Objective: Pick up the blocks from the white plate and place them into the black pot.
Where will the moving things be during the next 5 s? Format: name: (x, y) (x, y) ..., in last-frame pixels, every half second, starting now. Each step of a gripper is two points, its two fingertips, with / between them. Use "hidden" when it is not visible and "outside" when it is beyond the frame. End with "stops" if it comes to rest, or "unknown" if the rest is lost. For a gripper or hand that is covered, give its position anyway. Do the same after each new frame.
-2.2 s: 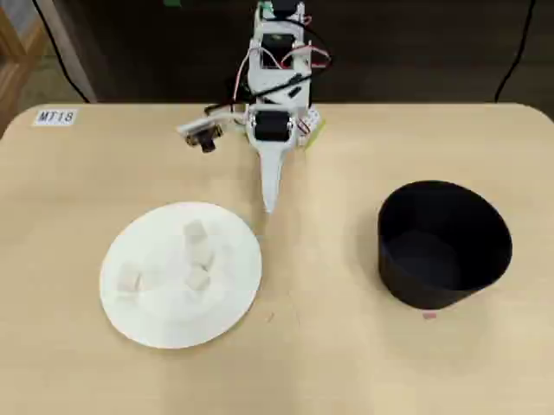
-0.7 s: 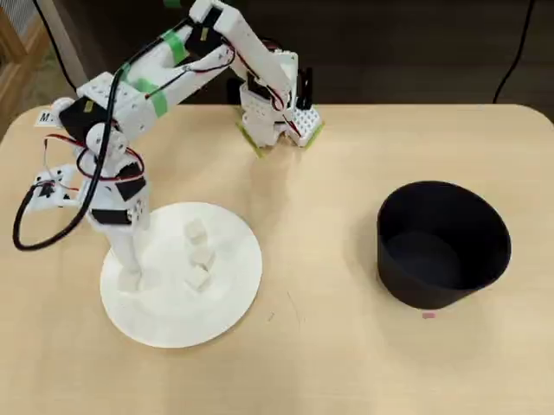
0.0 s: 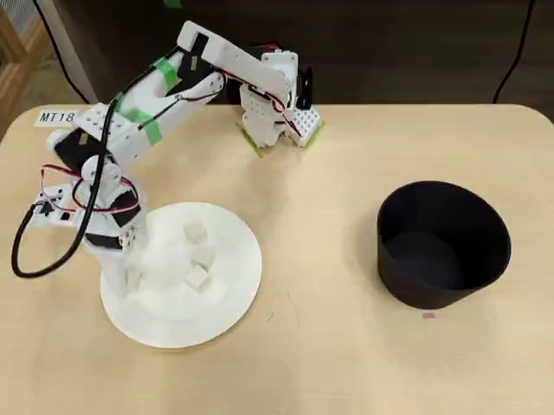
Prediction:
white cube block: (129, 278) (129, 277) (240, 244) (340, 237) (435, 246) (440, 266) (449, 252) stops
gripper: (143, 248)/(125, 293) (138, 272)/(132, 284) (145, 270)/(137, 281) (464, 196)/(477, 201) (439, 237)/(450, 242) (430, 236)/(463, 252) (294, 228)/(294, 228) (192, 201)/(192, 201) (198, 200)/(198, 200) (197, 214)/(161, 230) (209, 216)/(177, 238)

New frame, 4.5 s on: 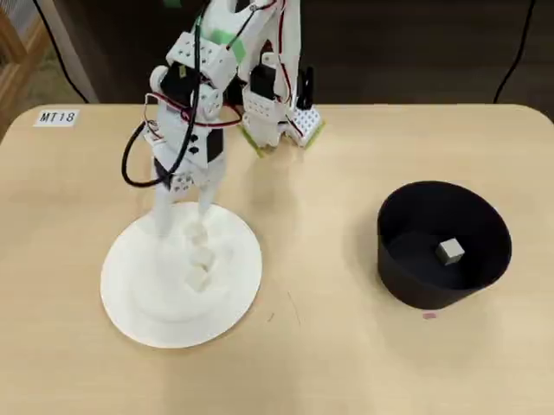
white cube block: (196, 232) (196, 232) (196, 232) (181, 234) (320, 208) (426, 205) (441, 227) (441, 255) (435, 276) stops
gripper: (197, 214)/(161, 230) (209, 216)/(177, 238) (203, 234)/(187, 243) (160, 249)/(147, 252) (353, 209)/(357, 208) (440, 222)/(453, 224) (447, 226)/(461, 230) (439, 223)/(447, 226) (247, 231)/(247, 231) (203, 223)/(203, 223) (222, 262)/(218, 265)

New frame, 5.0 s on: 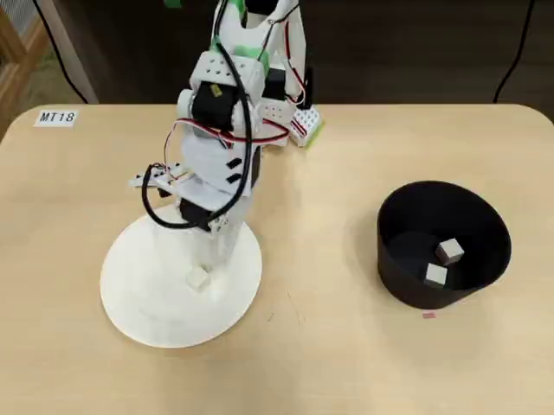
white cube block: (197, 278) (198, 278) (199, 278) (199, 280) (199, 282) (199, 284) (177, 278) (172, 279) (175, 278) (133, 302) (393, 207)
gripper: (222, 262)/(218, 265) (210, 267)/(189, 282) (207, 272)/(184, 289) (211, 283)/(190, 299) (202, 303)/(191, 309) (203, 298)/(184, 311) (190, 284)/(168, 299) (181, 274)/(153, 287) (183, 279)/(166, 285) (142, 305)/(127, 309) (379, 226)/(380, 222)

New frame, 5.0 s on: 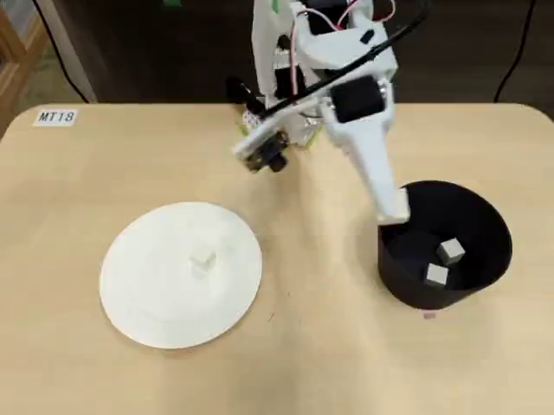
white cube block: (435, 276) (437, 272) (439, 268) stops
white cube block: (393, 207) (398, 223) (402, 239) (407, 255) stops
white cube block: (203, 257) (203, 257) (203, 257) (203, 257) (203, 257) (203, 257) (202, 258) (202, 259) (201, 261) (211, 270) (329, 226)
gripper: (379, 226)/(380, 222) (442, 221)/(450, 221) (437, 221)/(463, 220) (361, 245)/(361, 245) (233, 244)/(233, 244) (207, 235)/(207, 235) (208, 240)/(186, 257) (216, 245)/(189, 268) (213, 266)/(202, 276) (206, 282)/(195, 286) (414, 192)/(416, 185)

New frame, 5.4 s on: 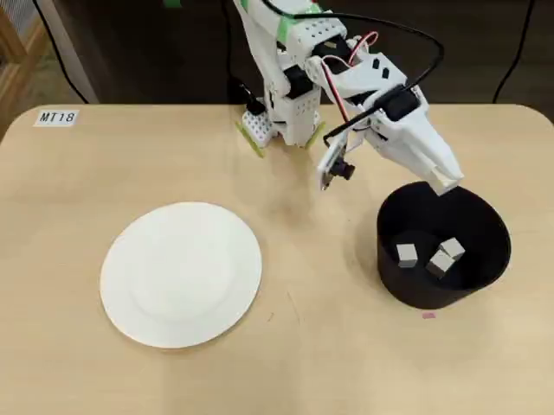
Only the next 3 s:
white cube block: (451, 251) (451, 251) (441, 245) stops
white cube block: (444, 180) (449, 195) (415, 272) stops
gripper: (454, 186)/(460, 178) (449, 198)/(479, 174) (445, 200)/(466, 186) (268, 197)/(268, 197) (282, 209)/(282, 209) stops

